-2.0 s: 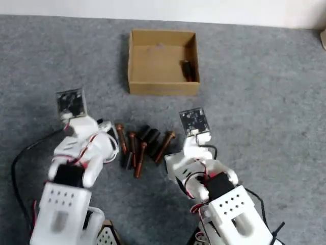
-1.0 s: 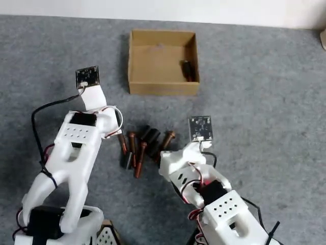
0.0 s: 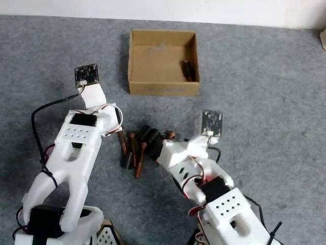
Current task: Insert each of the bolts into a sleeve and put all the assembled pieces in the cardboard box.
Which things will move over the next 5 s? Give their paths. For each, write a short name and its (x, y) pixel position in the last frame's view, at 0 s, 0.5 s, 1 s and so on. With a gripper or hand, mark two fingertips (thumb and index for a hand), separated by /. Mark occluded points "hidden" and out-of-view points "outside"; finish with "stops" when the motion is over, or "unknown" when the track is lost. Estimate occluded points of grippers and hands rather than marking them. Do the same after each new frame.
black sleeve: (153, 149) hidden hidden hidden hidden (153, 149) (153, 149) (154, 150) (156, 152) (158, 155) (160, 157)
left gripper: (103, 119)/(116, 117) (98, 119)/(111, 116) (93, 119)/(106, 115) (88, 119)/(100, 113) (88, 119)/(100, 113) (88, 119)/(100, 113) (88, 119)/(100, 113) (88, 119)/(100, 113) (88, 119)/(100, 113) (88, 119)/(100, 113) (92, 121)/(104, 116)
right gripper: (161, 137)/(185, 139) (153, 137)/(176, 140) (145, 137)/(167, 140) (138, 138)/(158, 141) (140, 137)/(159, 142) (148, 135)/(164, 143) (148, 135)/(164, 143) (149, 136)/(164, 144) (150, 138)/(163, 144) (152, 141)/(163, 145) (161, 142)/(171, 145)

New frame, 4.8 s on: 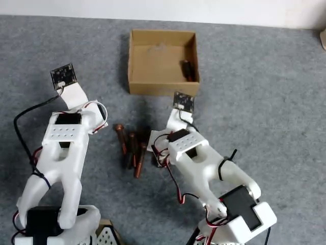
copper bolt: (122, 139) (122, 139) (122, 139) (122, 139) (119, 141) (115, 143) (112, 145) (112, 146) (112, 146) (111, 147) (108, 137)
copper bolt: (133, 150) (133, 150) (133, 150) (133, 150) (131, 150) (128, 150) (126, 150) (126, 149) stops
left gripper: (88, 119)/(100, 113) (97, 124)/(109, 119) (105, 130)/(118, 125) (114, 135)/(127, 130) (111, 136)/(123, 132) (108, 138)/(120, 135) (105, 139)/(116, 137) (104, 141)/(116, 139) (104, 143)/(115, 141) (105, 144)/(113, 142) (104, 133)/(111, 131)
right gripper: (154, 142)/(163, 145) (173, 142)/(182, 145) (192, 142)/(201, 145) (210, 141)/(220, 144) (209, 142)/(218, 145) (207, 143)/(216, 146) (205, 144)/(214, 146) (205, 144)/(214, 146) (205, 144)/(214, 146) (205, 144)/(214, 146) (203, 140)/(212, 142)

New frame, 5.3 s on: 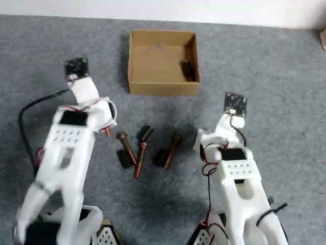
copper bolt: (105, 120) (108, 86) (138, 101) (155, 110) (151, 104) (146, 104) (149, 113) (152, 120) (156, 127) (160, 133) (160, 134)
left gripper: (101, 116)/(108, 115) (106, 84)/(113, 86) (135, 98)/(143, 100) (153, 107)/(161, 108) (149, 102)/(159, 101) (144, 102)/(154, 101) (148, 111)/(157, 111) (151, 119)/(159, 118) (150, 125)/(165, 125) (150, 127)/(171, 129) (154, 129)/(170, 130)
right gripper: (200, 134)/(209, 136) (155, 135)/(164, 131) (154, 138)/(162, 133) (154, 140)/(161, 135) (154, 139)/(161, 134) (154, 137)/(161, 133) (155, 137)/(162, 132) (156, 137)/(163, 132) (156, 138)/(164, 133) stops

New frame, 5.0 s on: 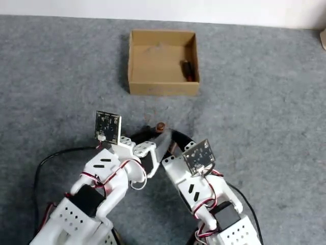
copper bolt: (160, 134) (160, 134) (160, 133) (161, 133) (161, 133) (193, 117) (200, 69) hidden (180, 78) stops
black sleeve: (161, 135) (161, 134) (161, 134) (161, 134) (161, 134) (193, 118) (200, 70) hidden (183, 82) stops
left gripper: (154, 129)/(170, 130) (154, 128)/(180, 132) (153, 128)/(189, 135) (130, 118)/(155, 123) (91, 104)/(97, 106) (88, 104)/(95, 103) stops
right gripper: (157, 137)/(166, 131) (157, 137)/(166, 130) (157, 136)/(167, 130) (157, 136)/(167, 130) (157, 136)/(167, 130) (189, 117)/(198, 115) (193, 69)/(203, 67) (185, 72)/(195, 70) (184, 73)/(197, 70) (194, 62)/(209, 59) (211, 43)/(228, 41)
human hand: outside outside outside outside outside outside outside (217, 240)/(229, 224) (209, 235)/(228, 227) outside outside

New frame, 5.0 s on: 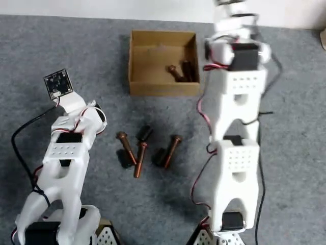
left gripper: (89, 106)/(95, 102) (90, 105)/(97, 101) (92, 105)/(98, 101) (92, 105)/(98, 101) (95, 105)/(101, 102) (111, 112)/(120, 110) (126, 121)/(141, 122) (116, 116)/(131, 115) (124, 122)/(139, 121) (142, 139)/(156, 141) (126, 142)/(140, 140)
right gripper: (211, 43)/(228, 41) (220, 61)/(245, 65) (200, 121)/(221, 120) (173, 148)/(190, 145) (156, 147)/(173, 147) (168, 140)/(186, 143) (182, 136)/(200, 142) (168, 138)/(187, 143) (170, 139)/(188, 145) (193, 138)/(210, 146) (187, 136)/(205, 144)

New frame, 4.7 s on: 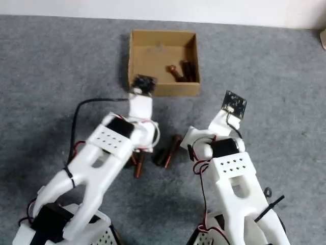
copper bolt: (128, 148) (128, 148) (128, 148) (128, 148) (127, 149) (125, 150) (125, 150) (123, 151) (118, 143) (112, 124) (91, 120)
black sleeve: (124, 159) (124, 159) (124, 159) (125, 159) (121, 161) (114, 162) (114, 162) (114, 162) hidden hidden (114, 162)
left gripper: (138, 138)/(152, 140) (117, 144)/(131, 140) (121, 149)/(136, 144) (121, 149)/(134, 144) (121, 149)/(131, 145) (121, 148)/(128, 145) (121, 148)/(128, 145) (119, 148)/(126, 146) (114, 140)/(121, 139) (110, 123)/(117, 122) (89, 120)/(96, 119)
right gripper: (188, 137)/(206, 145) (186, 136)/(204, 143) (186, 136)/(204, 143) (186, 136)/(204, 143) (186, 136)/(204, 143) (187, 136)/(204, 143) (187, 135)/(205, 143) (187, 135)/(205, 142) (187, 135)/(205, 142) (187, 135)/(205, 142) (176, 140)/(194, 145)

